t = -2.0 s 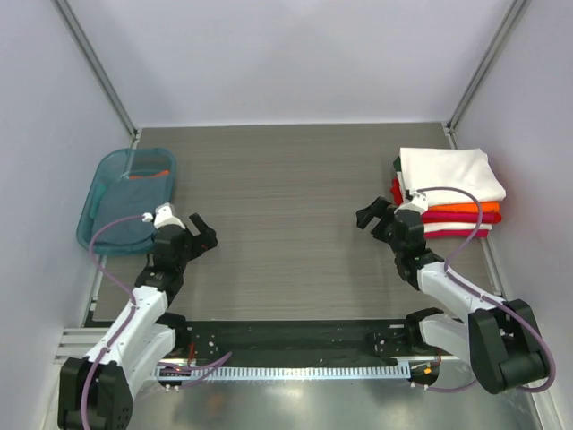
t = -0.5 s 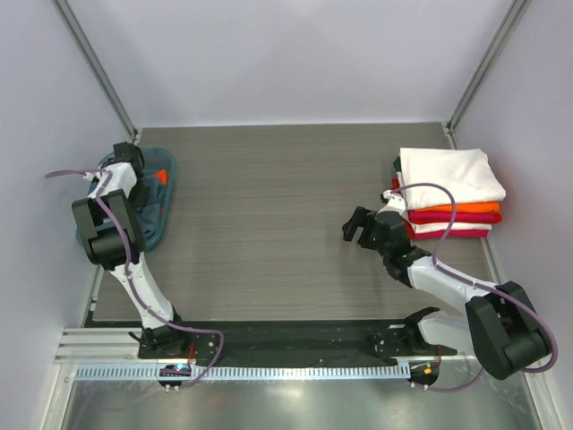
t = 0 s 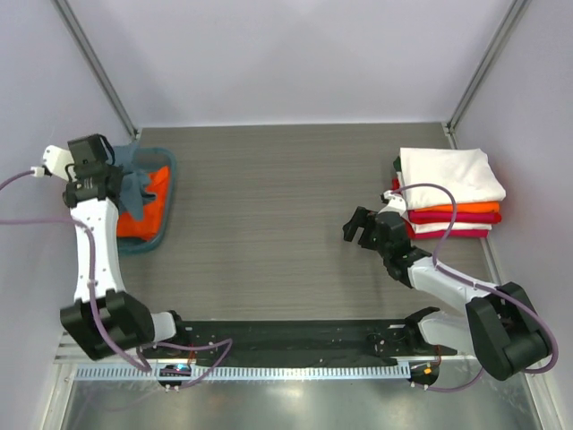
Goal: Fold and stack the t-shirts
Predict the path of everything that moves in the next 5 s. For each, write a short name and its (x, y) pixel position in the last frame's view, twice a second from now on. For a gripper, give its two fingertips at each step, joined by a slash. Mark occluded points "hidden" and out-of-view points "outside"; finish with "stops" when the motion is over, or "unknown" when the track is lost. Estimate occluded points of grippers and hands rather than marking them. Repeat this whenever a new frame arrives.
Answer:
blue-gray t-shirt: (128, 182) (177, 151) (284, 205) (293, 228) (294, 228) (294, 228) (275, 230) (283, 233) stops
robot's left gripper: (111, 179)/(111, 178) (174, 133)/(174, 133) (254, 197)/(262, 173) (245, 216)/(267, 201) (267, 230)/(290, 225) (277, 226)/(277, 226) (196, 229)/(216, 215) (213, 234)/(240, 224) (238, 220)/(267, 215) (237, 213)/(267, 209) (249, 213)/(273, 211)
robot's right gripper: (345, 227)/(369, 232) (347, 224)/(371, 230) (355, 222)/(379, 229) (330, 239)/(348, 239) (326, 240)/(336, 240) (326, 243)/(326, 243) (349, 227)/(349, 227) (353, 225)/(363, 227) (323, 200)/(335, 202) (311, 186)/(323, 188) (310, 192)/(314, 193)

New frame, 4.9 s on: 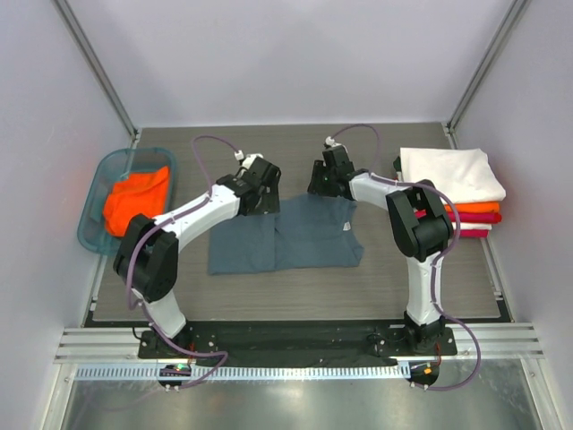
blue-gray t-shirt: (285, 234) (285, 234) (285, 236) (285, 236) (304, 229) (288, 183) (271, 136) (274, 174) (288, 198) stops
robot's left gripper: (244, 211)/(271, 208) (265, 217)/(284, 217) (268, 226)/(270, 226) (258, 214)/(258, 214) (230, 216)/(230, 216) (213, 215)/(213, 215) (166, 102)/(166, 102) (169, 203)/(192, 182) (208, 207)/(229, 195) (224, 198)/(240, 191) (237, 208)/(239, 207)
robot's right gripper: (309, 191)/(318, 192) (317, 190)/(317, 190) (326, 193)/(327, 193) (341, 196)/(342, 196) (364, 184)/(364, 184) (360, 199)/(360, 199) (366, 83)/(366, 83) (379, 172)/(379, 172) (372, 224)/(372, 224) stops

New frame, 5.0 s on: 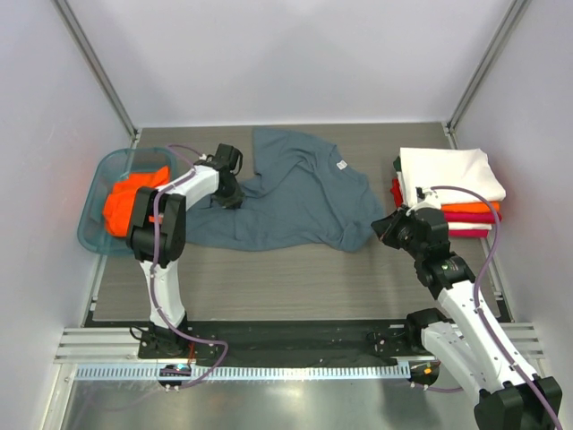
blue-gray t-shirt: (288, 199) (287, 195) (284, 203) (281, 211) (279, 215) (279, 215) (279, 215) (279, 215) (279, 214) (279, 213) (277, 204)
robot's left gripper: (238, 207)/(238, 207) (221, 192)/(222, 192) (218, 240)/(218, 240) (192, 272)/(208, 257) (206, 280)/(219, 269) (214, 305)/(226, 295) (216, 313)/(227, 303) (214, 315)/(223, 308) (221, 310)/(221, 310) (218, 287)/(218, 287) (216, 246)/(216, 246)
robot's right gripper: (374, 224)/(374, 224) (379, 223)/(379, 223) (389, 223)/(390, 223) (397, 228)/(397, 228) (398, 229)/(398, 229) (397, 232)/(397, 232) (396, 233)/(396, 233) (396, 234)/(396, 234) (394, 234)/(394, 234) (389, 228)/(389, 228) (383, 195)/(383, 195)

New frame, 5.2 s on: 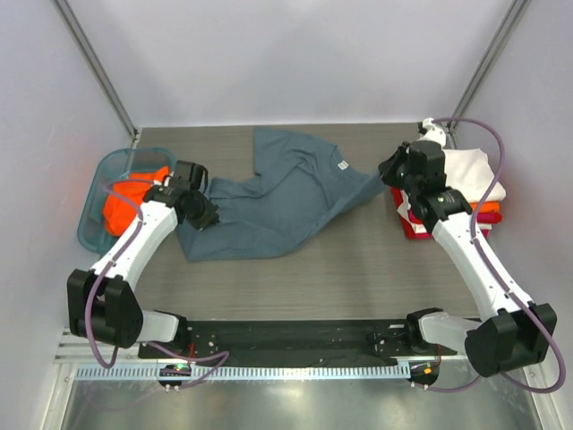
blue-gray t-shirt: (276, 199) (273, 161) (352, 178) (330, 245) (311, 200) (299, 129) (294, 156) (294, 188) (293, 184) (308, 154) (321, 208)
robot's left gripper: (216, 221)/(216, 221) (198, 138)/(198, 138) (140, 115)/(140, 115) (171, 140)/(171, 140) (196, 131)/(196, 131) (157, 50)/(157, 50) (194, 199)/(194, 199) (189, 213)/(189, 213) (182, 185)/(182, 185) (113, 120)/(113, 120) (128, 124)/(128, 124)
robot's right gripper: (383, 166)/(383, 166) (407, 78)/(407, 79) (556, 117)/(556, 117) (497, 99)/(498, 99) (395, 86)/(395, 86) (454, 17)/(454, 18) (407, 178)/(407, 178) (404, 202)/(404, 202) (402, 163)/(402, 163) (511, 103)/(512, 103) (535, 52)/(535, 52)

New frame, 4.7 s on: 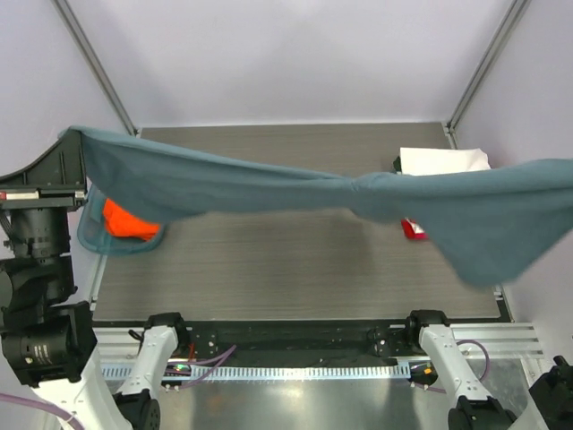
blue-gray t-shirt: (349, 197) (297, 217) (287, 155) (291, 116) (290, 167) (290, 185) (290, 184) stops
robot's left gripper: (76, 123)/(76, 123) (162, 159)/(162, 159) (134, 38)/(134, 38) (180, 152)/(180, 152) (189, 204)/(189, 204) (188, 219)/(188, 219) (192, 208)/(192, 208) stops
robot's right gripper: outside (428, 72)/(428, 73) outside (412, 124)/(412, 124) (403, 195)/(404, 195) (397, 208)/(397, 208) (390, 187)/(390, 187) (389, 171)/(389, 171) (375, 166)/(375, 166) (370, 156)/(370, 156) (373, 156)/(373, 156)

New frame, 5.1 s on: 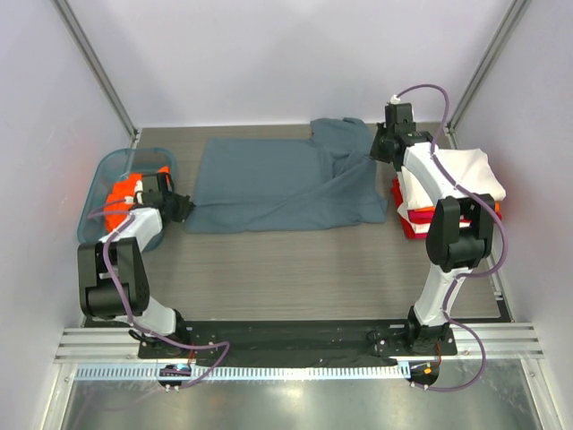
blue-gray t-shirt: (287, 181) (287, 180) (286, 179) (286, 179) (286, 179) (286, 179) (295, 183) (297, 184) (297, 185) (291, 185) (287, 194)
robot's left gripper: (193, 206)/(193, 206) (194, 202)/(194, 202) (192, 200)/(196, 191) (197, 206)/(205, 189) (198, 231)/(206, 213) (197, 231)/(203, 213) (197, 234)/(203, 218) (199, 236)/(204, 223) (198, 223)/(198, 223) (184, 207)/(184, 207) (181, 237)/(181, 237)
robot's right gripper: (373, 157)/(374, 157) (380, 151)/(380, 151) (369, 152)/(386, 159) (365, 195)/(379, 204) (373, 213)/(383, 226) (379, 216)/(382, 220) (394, 222)/(394, 222) (395, 229)/(395, 229) (396, 229)/(396, 229) (394, 218)/(394, 218) (388, 233)/(401, 246)

